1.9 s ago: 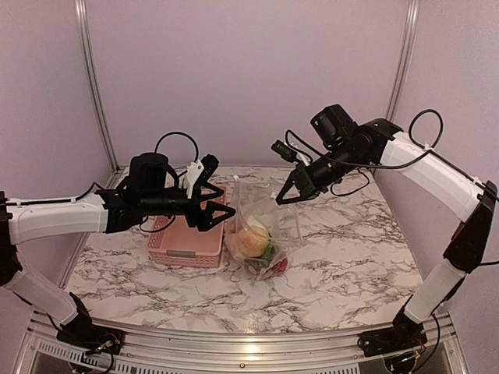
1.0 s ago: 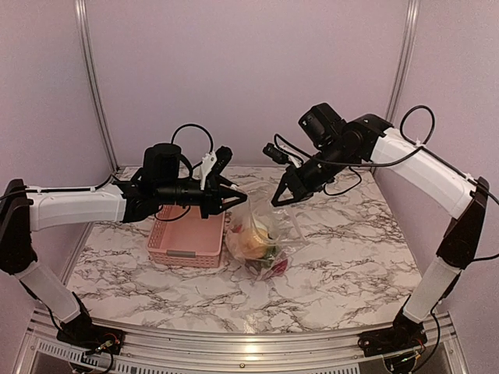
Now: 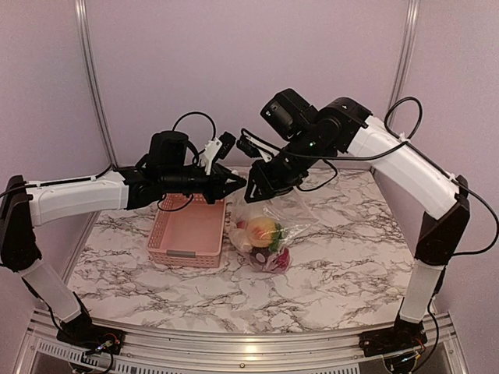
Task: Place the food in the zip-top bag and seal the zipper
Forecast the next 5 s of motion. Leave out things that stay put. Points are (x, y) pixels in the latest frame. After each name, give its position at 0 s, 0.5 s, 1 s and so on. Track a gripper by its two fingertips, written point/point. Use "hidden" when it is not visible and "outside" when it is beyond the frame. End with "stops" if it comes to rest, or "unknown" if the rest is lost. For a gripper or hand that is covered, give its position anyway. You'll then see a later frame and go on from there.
clear zip-top bag of toy food: (267, 225) (267, 224) (267, 225) (279, 218) (282, 225) (281, 229) (281, 230) (279, 231) (276, 232) stops
robot's left gripper: (244, 181)/(245, 183) (242, 184)/(244, 186) (240, 184)/(244, 188) (213, 161)/(228, 182) (232, 170)/(240, 188) (250, 177)/(252, 188) (256, 184)/(256, 188) (256, 190)/(256, 190) (251, 189)/(251, 189) (248, 189)/(248, 189) (248, 193)/(248, 193)
robot's right gripper: (247, 199)/(255, 197) (250, 176)/(259, 175) (253, 198)/(254, 198) (271, 191)/(271, 191) (268, 204)/(268, 204) (270, 209)/(270, 209) (273, 209)/(273, 209) (284, 202)/(284, 202) (266, 180)/(271, 176) (246, 190)/(252, 184) (248, 174)/(254, 165)

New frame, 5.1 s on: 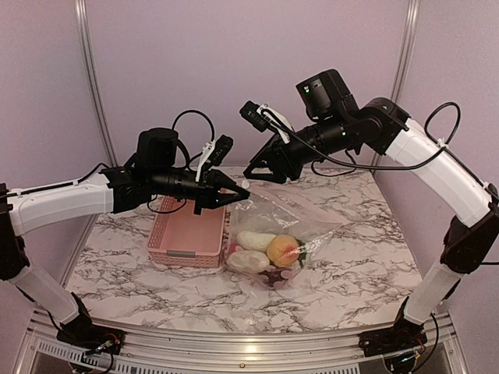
clear zip-top bag of toy food: (277, 235) (277, 236) (276, 236) (273, 232) (267, 225) (265, 224) (264, 217) (269, 202) (267, 200) (255, 204) (248, 200)
robot's left gripper: (248, 195)/(248, 195) (247, 195)/(247, 195) (246, 195)/(246, 195) (236, 188)/(236, 188) (228, 182)/(228, 182) (224, 181)/(224, 181) (219, 178)/(219, 178) (237, 161)/(237, 161) (248, 149)/(248, 149) (226, 173)/(226, 173) (226, 159)/(226, 159)
robot's right gripper: (246, 174)/(253, 164) (242, 186)/(245, 179) (243, 185)/(244, 184) (257, 186)/(257, 185) (292, 193)/(293, 192) (305, 195)/(306, 193) (318, 198)/(319, 197) (290, 167)/(304, 156) (319, 144)/(333, 138) (317, 208)/(328, 200) (279, 226)/(289, 212)

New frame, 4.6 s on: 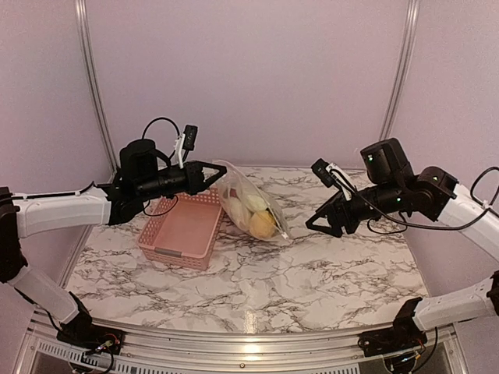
robot's left gripper: (225, 170)/(225, 170) (227, 159)/(227, 159) (228, 158)/(228, 158) (228, 158)/(228, 158) (229, 159)/(229, 159) (228, 158)/(228, 158) (228, 158)/(228, 158) (224, 156)/(224, 156) stops
robot's right gripper: (307, 224)/(317, 213) (277, 221)/(286, 208) (263, 221)/(273, 209) (273, 217)/(284, 207) (271, 221)/(281, 211) (275, 225)/(278, 222) (285, 220)/(286, 218) (282, 227)/(289, 220) (297, 226)/(304, 220) (290, 222)/(297, 214) (289, 219)/(294, 213)

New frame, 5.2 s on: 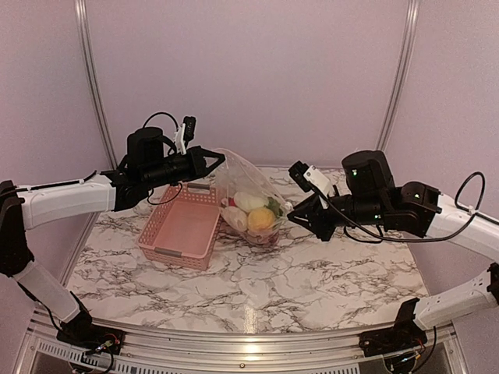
clear zip-top bag of toy food: (251, 199) (251, 211) (249, 224) (252, 251) (247, 252) (243, 251) (242, 250) (250, 239) (260, 227) (269, 224) (277, 222)
robot's left gripper: (223, 158)/(223, 158) (207, 147)/(221, 151) (240, 144)/(247, 165) (267, 161)/(270, 184) (273, 181)/(274, 198) (274, 190)/(274, 199) (278, 190)/(278, 194) (274, 185)/(275, 188) (230, 192)/(231, 194) (215, 198)/(216, 200) (228, 191)/(229, 193)
robot's right gripper: (289, 216)/(292, 212) (287, 199)/(287, 199) (271, 208)/(271, 208) (280, 198)/(280, 198) (278, 202)/(278, 202) (279, 200)/(279, 200) (280, 199)/(280, 199) (285, 189)/(285, 189) (320, 170)/(320, 170) (323, 168)/(323, 168) (302, 149)/(315, 132)

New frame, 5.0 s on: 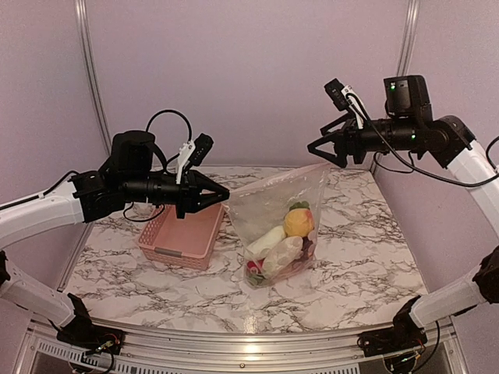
clear zip-top bag of toy food: (278, 222) (275, 226) (274, 233) (277, 242) (285, 315) (285, 323) (287, 323) (288, 322) (297, 306) (304, 283) (300, 269)
robot's left gripper: (227, 193)/(228, 195) (235, 180)/(236, 182) (228, 176)/(233, 189) (214, 204)/(216, 216) (217, 215)/(219, 229) (209, 300)/(205, 329) (237, 352)/outside (257, 370)/outside (273, 344)/(273, 344) (283, 273)/(283, 273) (275, 243)/(275, 243)
robot's right gripper: (308, 149)/(321, 134) (251, 189)/(260, 166) (253, 183)/(253, 183) (252, 185)/(253, 184) (244, 210)/(246, 196) (280, 254)/(284, 241) (283, 250)/(288, 238) (285, 251)/(290, 238) (279, 228)/(283, 215) (275, 217)/(278, 206) (263, 241)/(266, 226)

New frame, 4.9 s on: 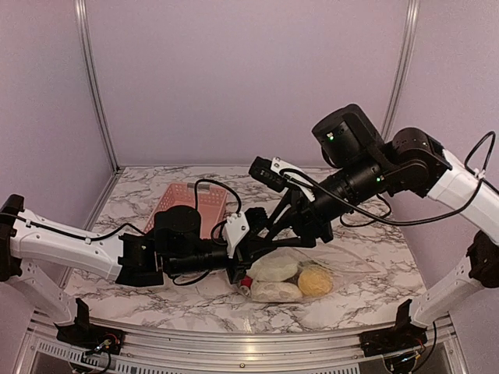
clear zip-top bag of toy food: (300, 270) (299, 266) (299, 266) (299, 266) (296, 263) (292, 260) (290, 259) (281, 254) (256, 241) (251, 243) (249, 240)
robot's left gripper: (276, 245)/(276, 245) (274, 240)/(274, 240) (275, 241)/(275, 241) (274, 241)/(274, 241) (272, 236)/(275, 243) (267, 229)/(269, 235) (267, 232)/(267, 235) (257, 228)/(257, 228) (206, 215)/(206, 216) (198, 218)/(198, 218) (190, 213)/(190, 213)
robot's right gripper: (265, 241)/(268, 226) (267, 234)/(271, 222) (271, 235)/(274, 225) (273, 238)/(274, 232) (272, 232)/(272, 230) (267, 228)/(268, 227) (265, 229)/(265, 228) (263, 225)/(263, 223) (282, 216)/(283, 214) (295, 218)/(295, 216) (303, 217)/(303, 215)

